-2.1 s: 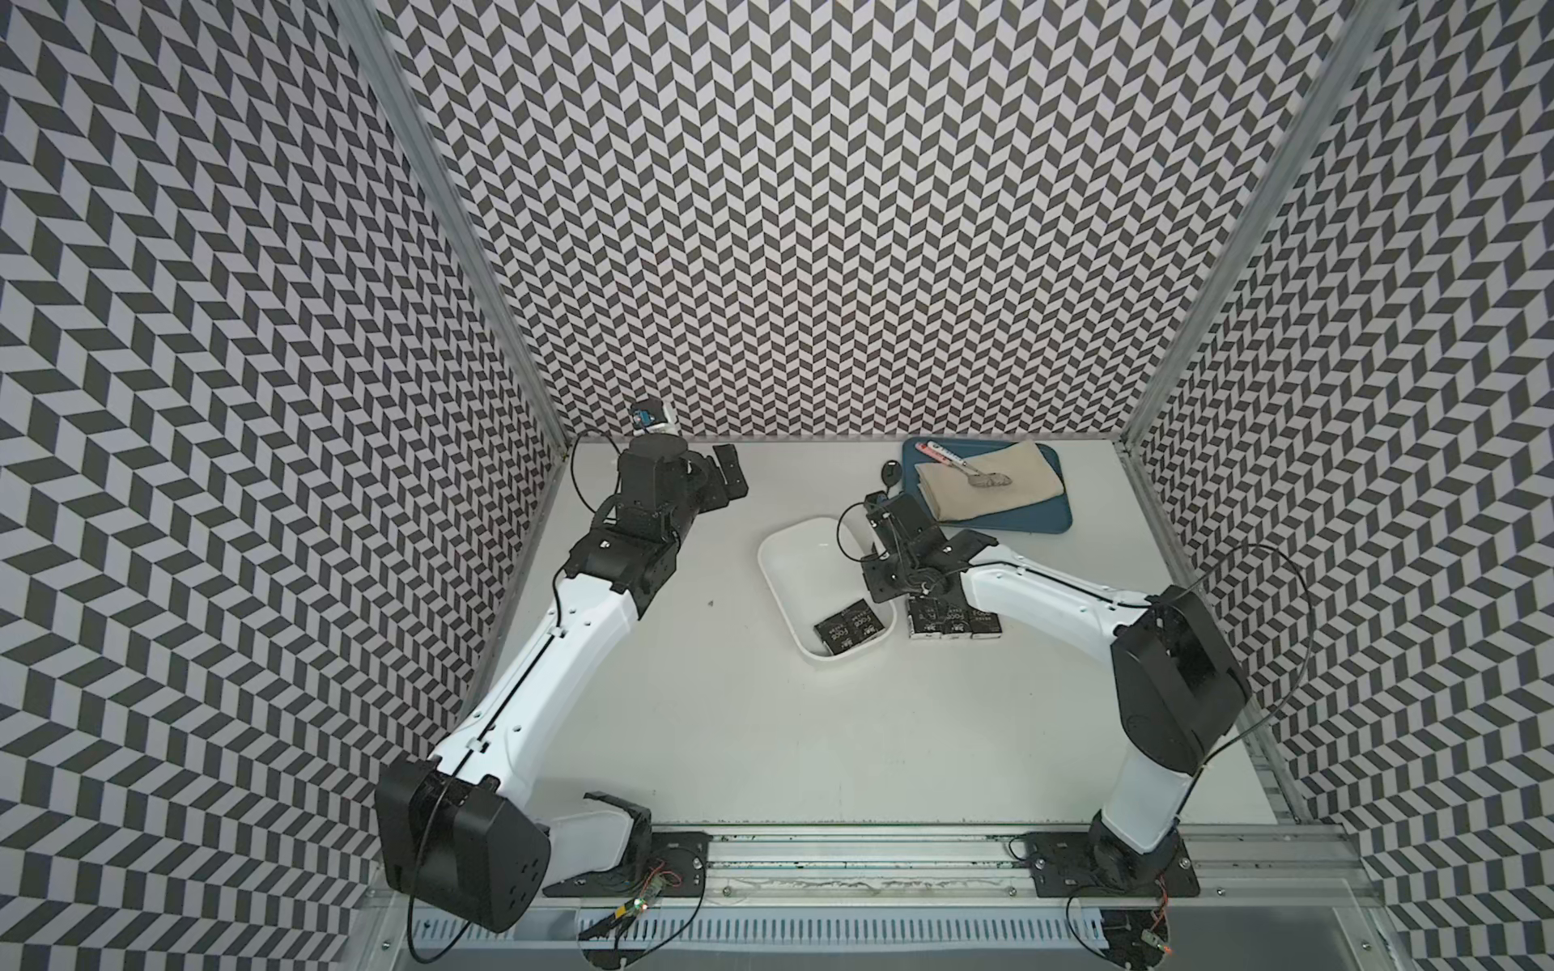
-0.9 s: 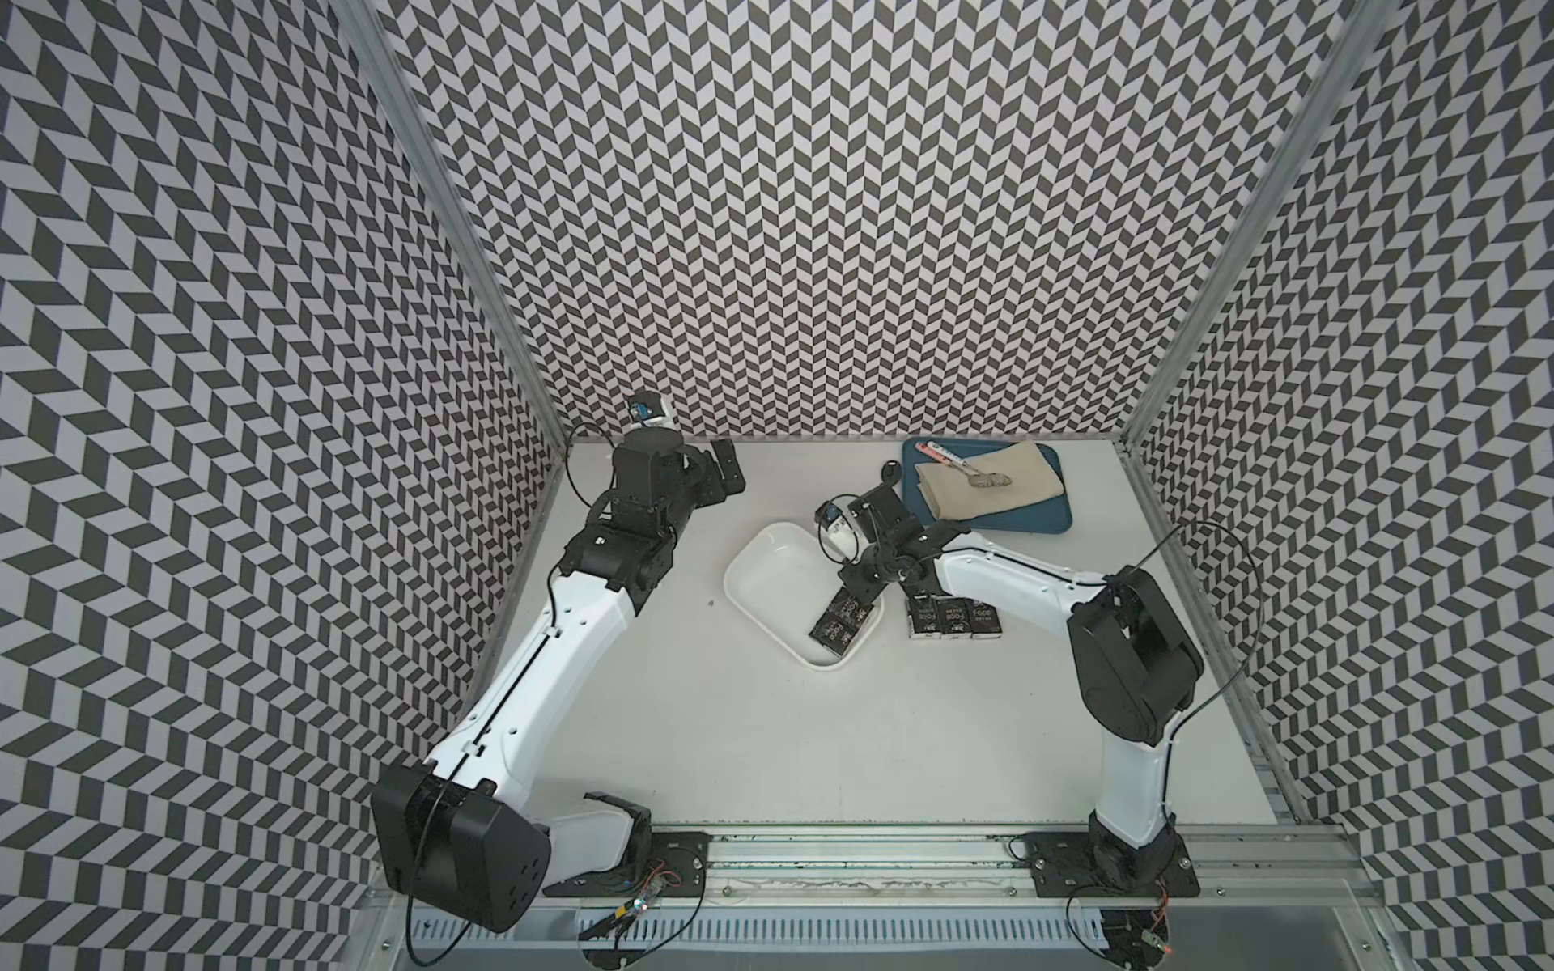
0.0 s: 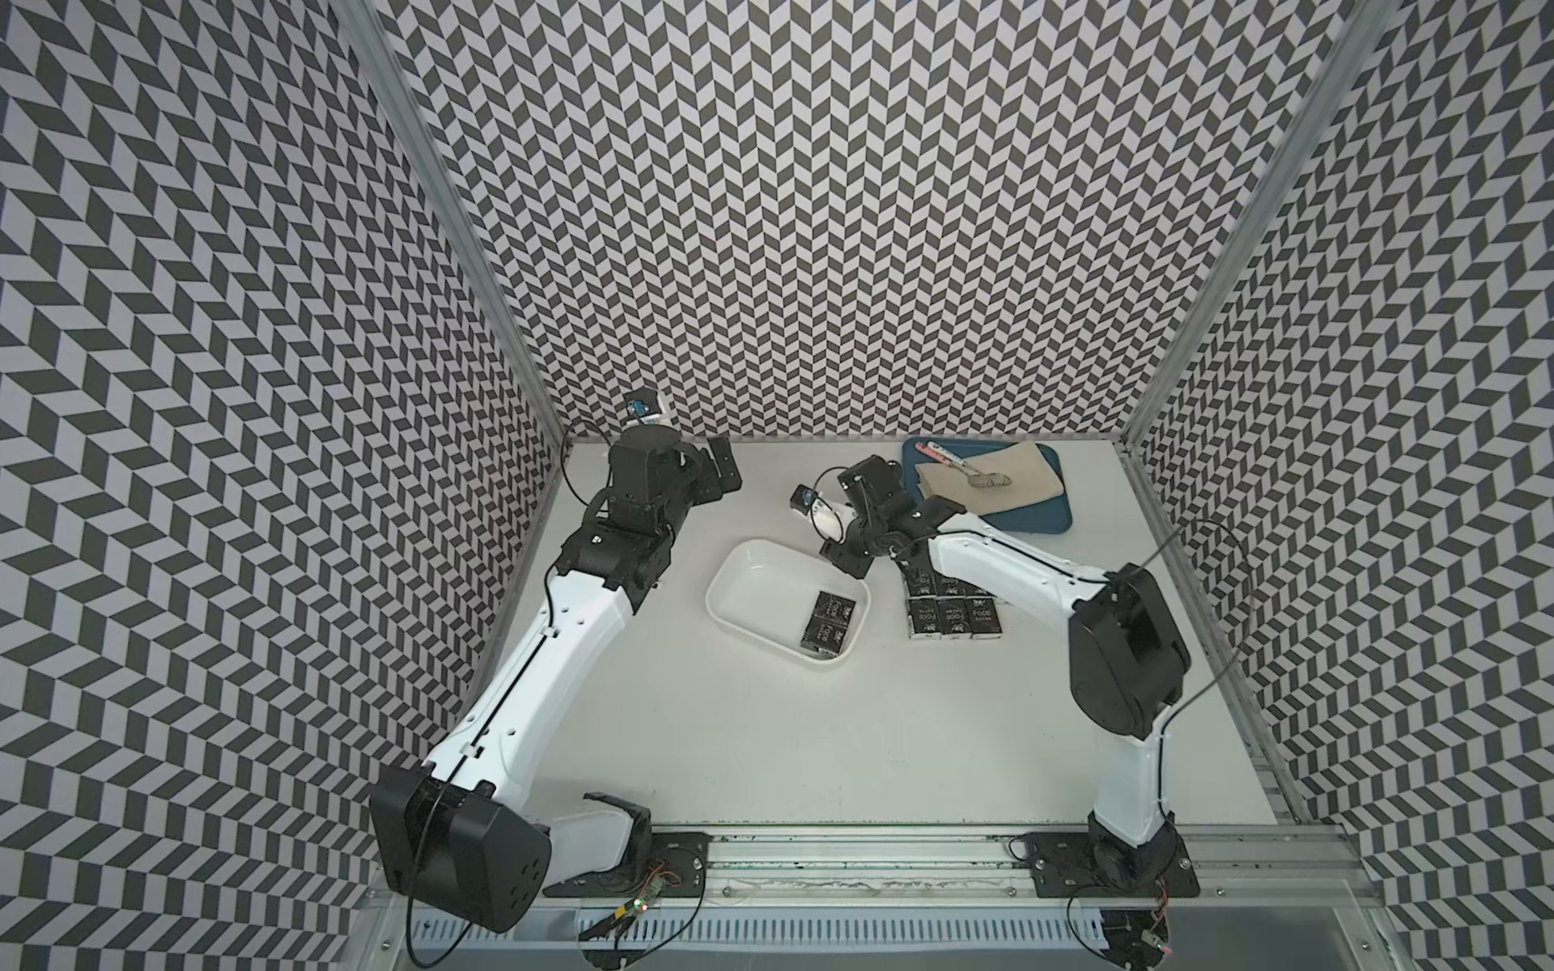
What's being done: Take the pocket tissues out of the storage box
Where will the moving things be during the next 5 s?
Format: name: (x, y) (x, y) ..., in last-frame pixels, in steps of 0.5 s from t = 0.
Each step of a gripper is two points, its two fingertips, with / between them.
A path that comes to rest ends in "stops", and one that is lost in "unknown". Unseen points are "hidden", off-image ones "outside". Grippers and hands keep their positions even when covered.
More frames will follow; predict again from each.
white storage box: (787, 602) (787, 602) (787, 602) (786, 601) (774, 589) (765, 570) stops
black pocket tissue pack: (823, 634) (823, 634) (823, 634) (822, 635) (806, 623) (794, 601) (794, 590) (794, 587) (794, 587) (794, 587) (799, 571)
black pocket tissue pack: (833, 609) (833, 609) hidden hidden hidden hidden hidden (813, 570) hidden hidden (813, 570)
robot's right gripper: (821, 555)/(834, 531) (808, 598)/(823, 572) (803, 641)/(814, 613) (815, 647)/(826, 619) (798, 631)/(808, 611) (787, 598)/(800, 583) (782, 574)/(794, 567) (781, 566)/(800, 554) (782, 583)/(802, 569) (789, 584)/(796, 579) (792, 572)/(796, 570)

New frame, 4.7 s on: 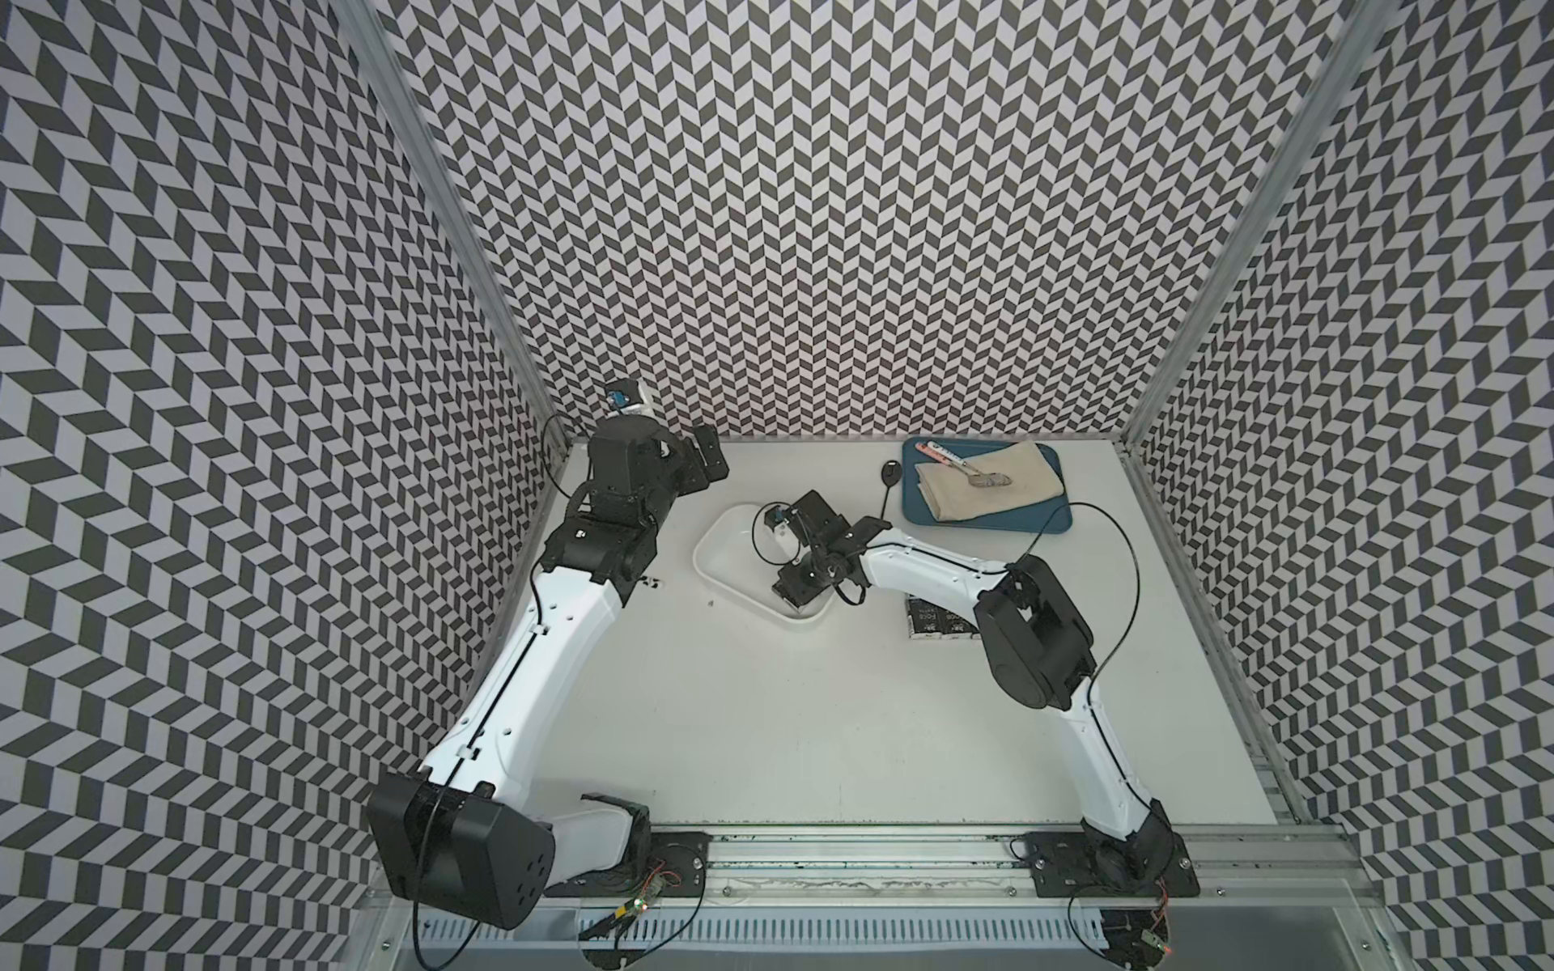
black pocket tissue pack: (794, 587) (801, 563) (898, 565) (1000, 586) (1020, 617) stops
robot's left gripper: (651, 449)/(715, 431) (651, 449)/(715, 431) (655, 446)/(717, 427) (687, 440)/(748, 423) (697, 439)/(758, 424) (701, 429)/(763, 414) (703, 428)/(766, 413) (703, 428)/(766, 414) (700, 428)/(764, 413) (692, 431)/(757, 417) (678, 439)/(744, 422)
robot's right gripper: (790, 583)/(794, 579) (803, 556)/(807, 553) (889, 552)/(893, 551) (1023, 593)/(1027, 594) (1028, 611)/(1032, 612) (1022, 620)/(1027, 623) (1016, 615)/(1028, 619) (1014, 606)/(1027, 612) (1013, 572)/(1030, 578) (825, 544)/(844, 536) (777, 569)/(798, 554)

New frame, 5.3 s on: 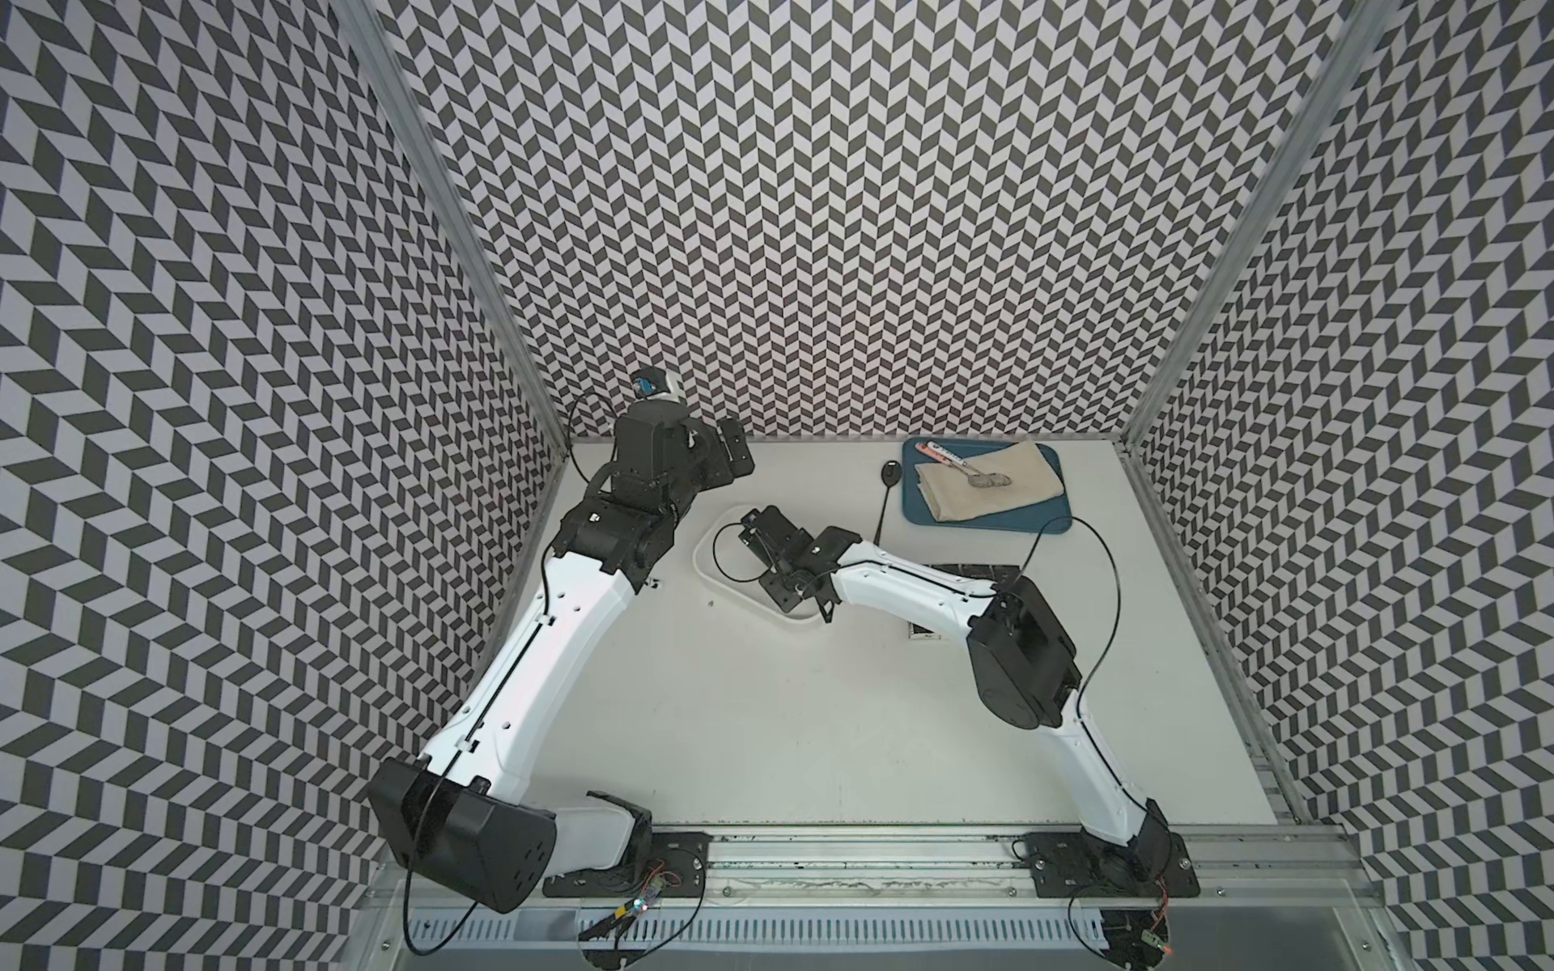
black pocket tissue pack: hidden hidden hidden (825, 556) (901, 544) (983, 557) (1033, 570) stops
robot's left gripper: (674, 445)/(740, 427) (668, 446)/(732, 426) (662, 444)/(726, 424) (649, 437)/(714, 415) (656, 439)/(720, 417) (679, 438)/(743, 419) (679, 437)/(743, 418) (681, 437)/(745, 419) (704, 432)/(768, 416) (717, 436)/(781, 422) (720, 435)/(785, 421)
robot's right gripper: (783, 579)/(803, 562) (797, 585)/(814, 568) (801, 576)/(803, 573) (802, 551)/(804, 550) (888, 523)/(891, 522) (1024, 559)/(1027, 559) (1035, 572)/(1041, 573) (1046, 560)/(1073, 567) (1047, 581)/(1071, 591) (1044, 584)/(1061, 591) (1031, 580)/(1049, 586)

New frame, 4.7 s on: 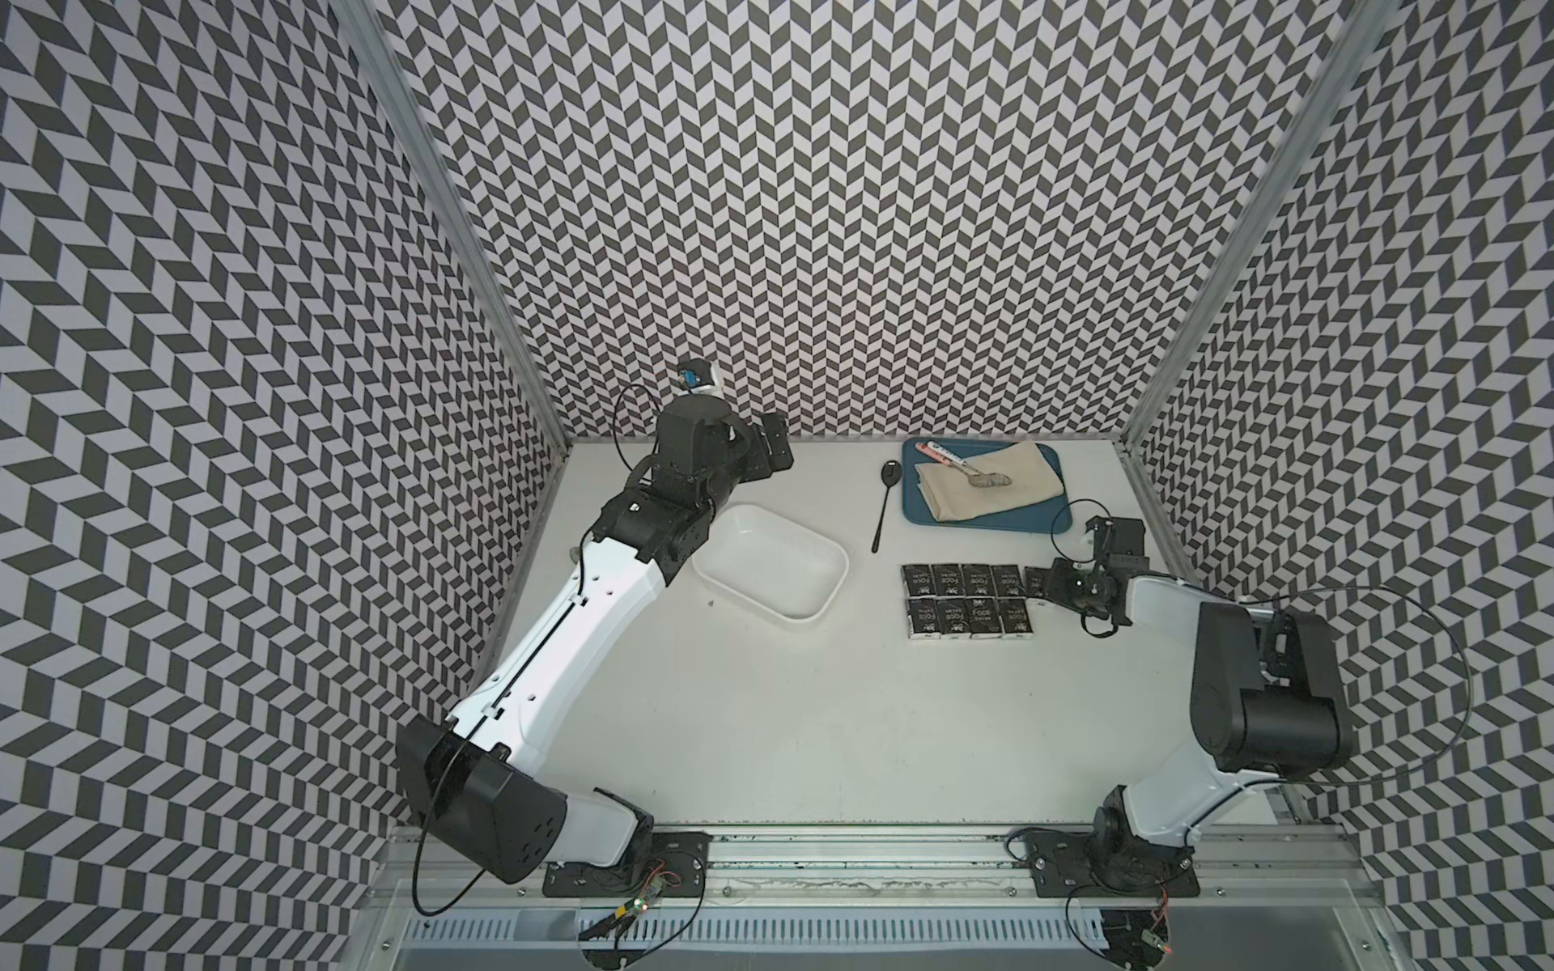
robot's left gripper: (717, 434)/(782, 420) (721, 435)/(786, 422) (725, 436)/(791, 425) (720, 470)/(785, 464) (676, 500)/(744, 492) (634, 531)/(701, 522) (605, 528)/(672, 518) (613, 574)/(676, 567) (628, 572)/(689, 571) (628, 557)/(689, 557) (630, 553)/(690, 554)
robot's right gripper: (1041, 583)/(1058, 590) (1030, 580)/(1051, 586) (1022, 530)/(1049, 536) (983, 517)/(1040, 520) (1030, 536)/(1093, 542) (1035, 554)/(1097, 562) stops

